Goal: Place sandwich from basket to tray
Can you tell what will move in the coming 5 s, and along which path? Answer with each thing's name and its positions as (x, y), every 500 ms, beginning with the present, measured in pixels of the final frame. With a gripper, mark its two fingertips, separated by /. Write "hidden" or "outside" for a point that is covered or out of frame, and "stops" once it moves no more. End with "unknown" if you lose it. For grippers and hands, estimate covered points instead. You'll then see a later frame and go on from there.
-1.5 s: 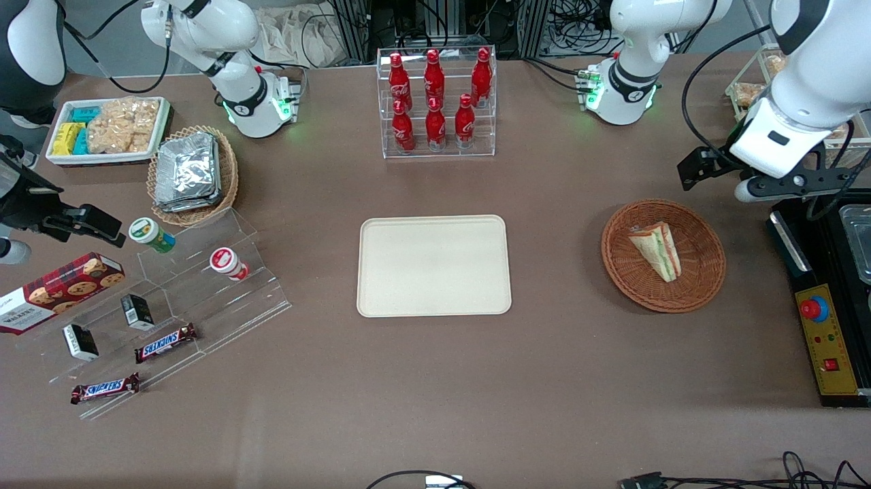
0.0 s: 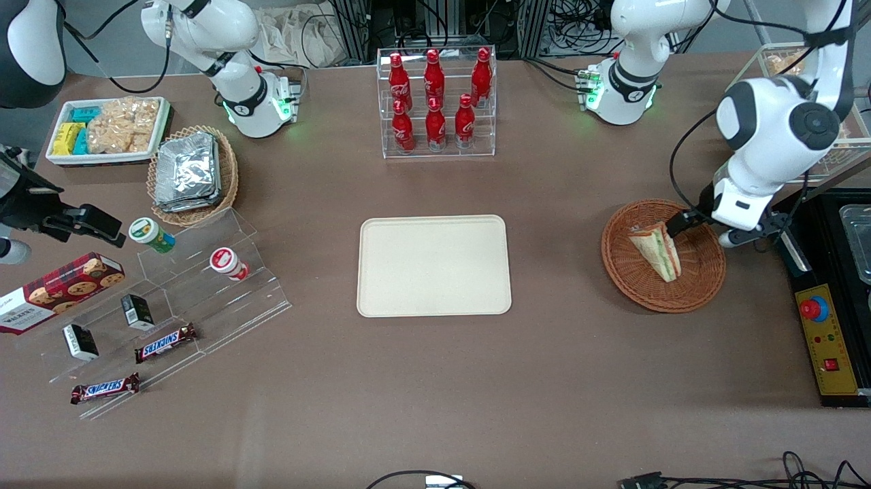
triangular sandwich: (657, 250) (657, 250) (657, 250) (657, 250) (697, 220) (722, 199) (607, 209) (538, 215) (504, 245) (495, 260) (488, 269)
gripper: (672, 233)/(707, 220) (650, 252)/(681, 240) (641, 252)/(669, 241) (650, 247)/(661, 243) (693, 214)/(701, 211) (716, 191)/(726, 190) (603, 186)/(613, 186) (525, 181)/(535, 181) (498, 219)/(506, 220) (497, 253)/(504, 253) (485, 257)/(492, 258)

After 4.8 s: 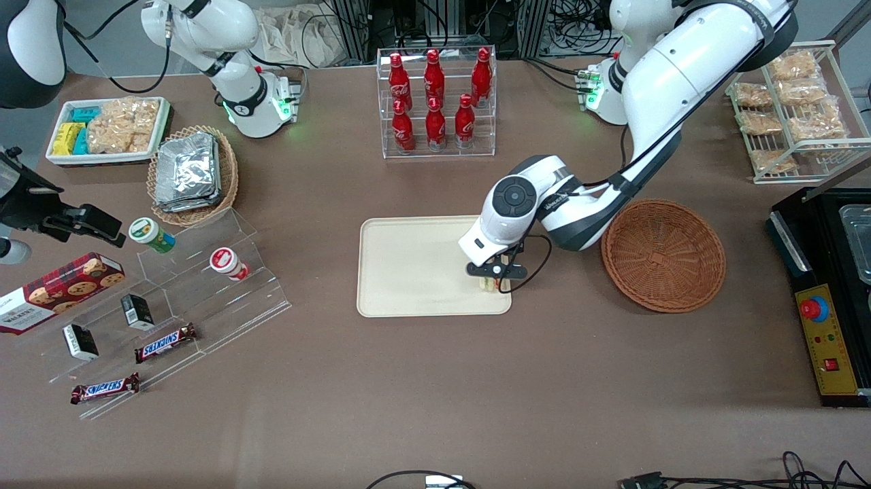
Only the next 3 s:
gripper: (486, 254)/(493, 254) (483, 260)/(492, 260) (475, 259)/(510, 261) (491, 238)/(535, 234) (571, 218)/(625, 209) (652, 205)/(708, 194) (727, 202)/(782, 196)

